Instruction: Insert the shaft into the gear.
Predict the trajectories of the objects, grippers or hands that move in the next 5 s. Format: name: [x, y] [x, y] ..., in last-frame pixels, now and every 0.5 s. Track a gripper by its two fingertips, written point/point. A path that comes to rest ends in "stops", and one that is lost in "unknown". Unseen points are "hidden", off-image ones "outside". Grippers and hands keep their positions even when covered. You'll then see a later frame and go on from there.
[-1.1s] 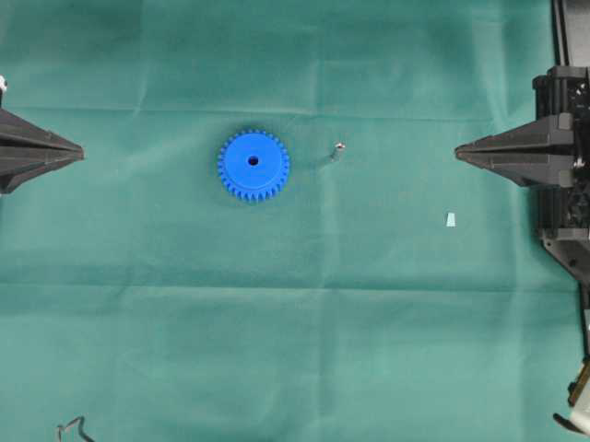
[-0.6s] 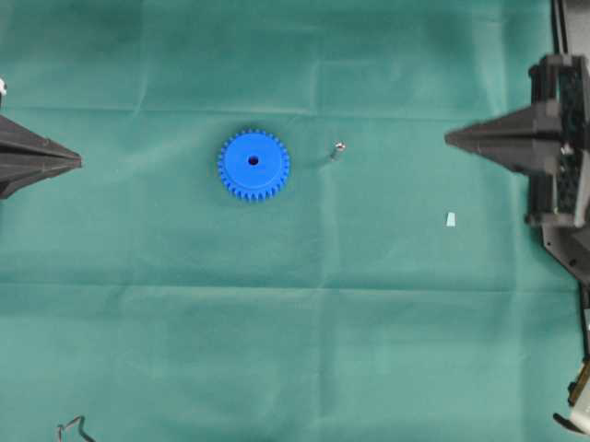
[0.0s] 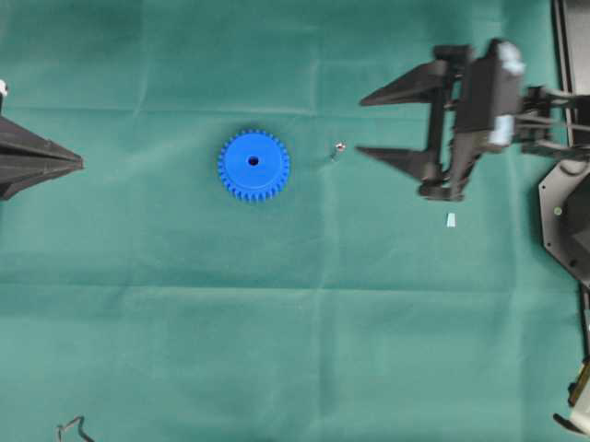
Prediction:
small metal shaft: [338, 150] [338, 150] [338, 150] [339, 149] [335, 144] [325, 139] [315, 134] [297, 138] [277, 145] [256, 152] [253, 157]
robot's right gripper: [357, 158]/[365, 98] [334, 166]/[344, 118] [332, 171]/[342, 127] [337, 153]/[339, 144] [337, 150]/[340, 140] [353, 128]/[355, 117] [324, 137]/[326, 127] [252, 147]/[253, 135] [247, 156]/[248, 145] [245, 163]/[247, 152] [247, 167]/[248, 157]

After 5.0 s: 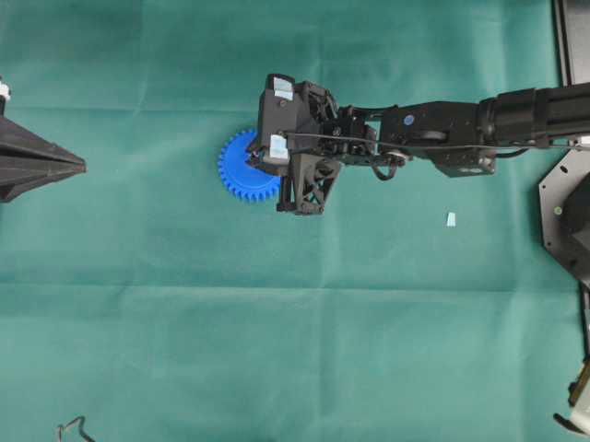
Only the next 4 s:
robot's right gripper: [247, 167]/[248, 157] [246, 169]/[248, 159] [243, 184]/[250, 144] [242, 187]/[251, 136] [250, 160]/[259, 101] [283, 160]/[292, 100] [381, 158]/[387, 94] [409, 161]/[415, 97] [408, 161]/[413, 97]

